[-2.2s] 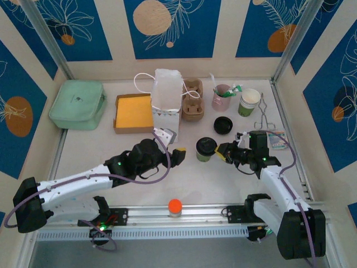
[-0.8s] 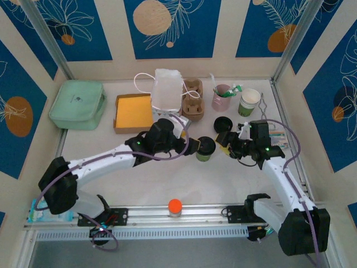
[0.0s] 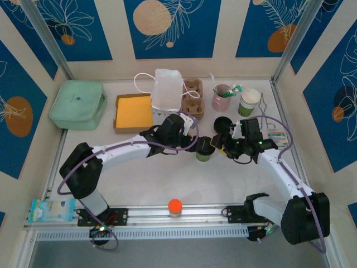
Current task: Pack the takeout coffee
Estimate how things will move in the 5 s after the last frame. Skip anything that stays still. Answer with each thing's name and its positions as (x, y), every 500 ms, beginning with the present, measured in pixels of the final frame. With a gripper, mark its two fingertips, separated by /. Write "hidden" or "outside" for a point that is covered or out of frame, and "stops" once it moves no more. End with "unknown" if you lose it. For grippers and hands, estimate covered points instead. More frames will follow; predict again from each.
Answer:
green coffee cup with black lid: (205, 149) (205, 149) (205, 148) (204, 148) (204, 147) (204, 147) (204, 147) (207, 149) (215, 152) (222, 154) (226, 156)
robot's left gripper: (190, 136)/(202, 142) (191, 135)/(202, 139) (192, 136)/(202, 140) (194, 135)/(202, 138) (195, 135)/(202, 137) (194, 136)/(201, 138) (194, 136)/(201, 138) (199, 139)/(206, 142) (206, 141)/(213, 144) (213, 143)/(221, 146) (218, 145)/(226, 148)
robot's right gripper: (212, 144)/(219, 149) (211, 144)/(218, 149) (211, 145)/(218, 150) (211, 146)/(216, 150) (212, 145)/(216, 149) (212, 145)/(216, 149) (212, 145)/(216, 149) (220, 146)/(224, 150) (226, 152)/(230, 156) (235, 152)/(239, 157) (236, 152)/(240, 158)

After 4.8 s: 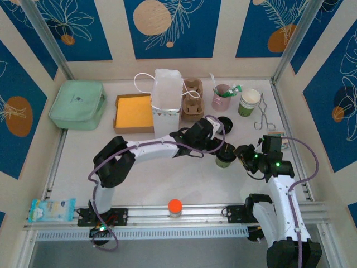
green coffee cup with black lid: (226, 156) (226, 157) (226, 157) (226, 157) (226, 157) (227, 157) (230, 155) (242, 152) (253, 150) (255, 150) (256, 149)
robot's left gripper: (218, 144)/(225, 147) (217, 145)/(227, 149) (220, 137)/(232, 142) (201, 128)/(213, 133) (179, 139)/(191, 144) (175, 139)/(188, 143) (174, 139)/(187, 143) (172, 138)/(185, 142) (165, 136)/(177, 140) (158, 135)/(171, 139) (152, 134)/(165, 137)
robot's right gripper: (236, 152)/(240, 158) (236, 152)/(241, 158) (237, 149)/(244, 157) (225, 148)/(245, 156) (219, 151)/(240, 156) (219, 153)/(237, 156) (223, 150)/(239, 154) (238, 145)/(252, 151) (252, 143)/(266, 151) (251, 142)/(269, 152) (247, 134)/(266, 143)

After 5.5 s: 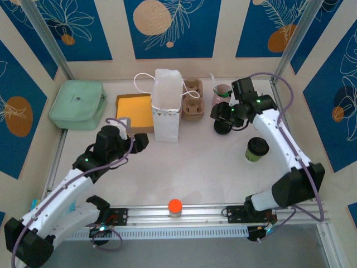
brown cardboard cup carrier: (193, 98) (193, 98) (193, 98) (193, 98) (192, 97) (196, 91) (195, 98) stops
robot's left gripper: (134, 136)/(146, 136) (129, 146)/(140, 143) stops
robot's right gripper: (215, 116)/(227, 120) (204, 109)/(212, 113) (202, 109)/(209, 112) (200, 108)/(204, 110) (202, 109)/(202, 109) (205, 103)/(205, 103) (205, 109)/(205, 109) (210, 112)/(210, 112) (208, 112)/(210, 113) (207, 108)/(212, 111) (206, 104)/(214, 107)

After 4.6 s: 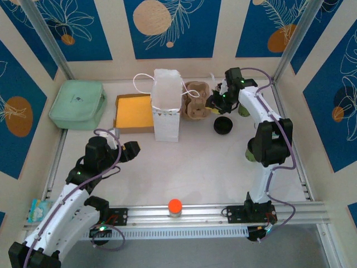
brown cardboard cup carrier: (197, 100) (197, 100) (197, 100) (197, 100) (197, 100) (197, 100) (197, 100) (197, 100) (200, 100) (202, 104) (212, 114)
robot's left gripper: (128, 147)/(138, 144) (127, 146)/(138, 144) (125, 147)/(136, 145) (125, 147)/(136, 145) (125, 147)/(136, 145) (125, 147)/(136, 145) (125, 147)/(136, 145) (124, 147)/(135, 145) (122, 143)/(133, 141) (119, 124)/(131, 123) (120, 100)/(135, 100)
robot's right gripper: (207, 108)/(212, 111) (204, 100)/(213, 103) (195, 95)/(205, 96) (196, 99)/(206, 99) (194, 101)/(204, 101) (195, 100)/(205, 100) (195, 102)/(204, 101) (196, 102)/(203, 101) (198, 100)/(204, 100) (201, 106)/(208, 105) (209, 114)/(216, 114)

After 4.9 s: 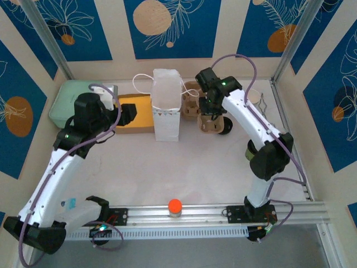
brown cardboard cup carrier: (210, 112) (220, 122) (224, 126) (225, 126) (229, 127) (232, 128) (236, 127) (241, 125) (242, 125) (234, 118) (208, 113)
white paper bag with handles: (167, 105) (167, 105) (167, 105) (167, 109) (166, 121) (171, 131) (182, 134) (185, 136) (183, 139) stops
robot's left gripper: (119, 105)/(133, 106) (131, 76)/(146, 79) (145, 68)/(159, 71) (154, 82)/(159, 83) (154, 94)/(156, 95) (161, 102)/(161, 102) (169, 105)/(169, 105) (166, 110)/(166, 110) (154, 113)/(168, 107) (157, 88)/(172, 89) (159, 88)/(171, 89)
robot's right gripper: (207, 112)/(214, 111) (218, 122)/(225, 122) (223, 126)/(230, 126) (223, 127)/(230, 127) (226, 127)/(234, 128) (231, 129)/(239, 129) (235, 127)/(242, 128) (240, 126)/(248, 127) (241, 125)/(249, 126) (231, 120)/(239, 120) (206, 115)/(214, 114)

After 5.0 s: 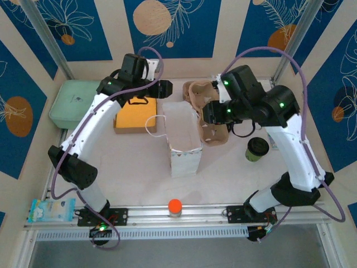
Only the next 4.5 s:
brown cardboard cup carrier: (208, 113) (189, 114) (185, 114) (182, 115) (182, 118) (182, 121) (183, 123) stops
robot's left gripper: (159, 88)/(171, 89) (152, 100)/(162, 100) (150, 103)/(159, 103) (152, 112)/(157, 112) (153, 113)/(155, 113) (153, 114)/(154, 114) (152, 116)/(158, 116) (155, 118)/(157, 118) stops
robot's right gripper: (206, 115)/(214, 114) (187, 116)/(194, 115) (180, 116)/(187, 115) (179, 117)/(187, 116) (179, 120)/(186, 118) (181, 122)/(188, 120) stops

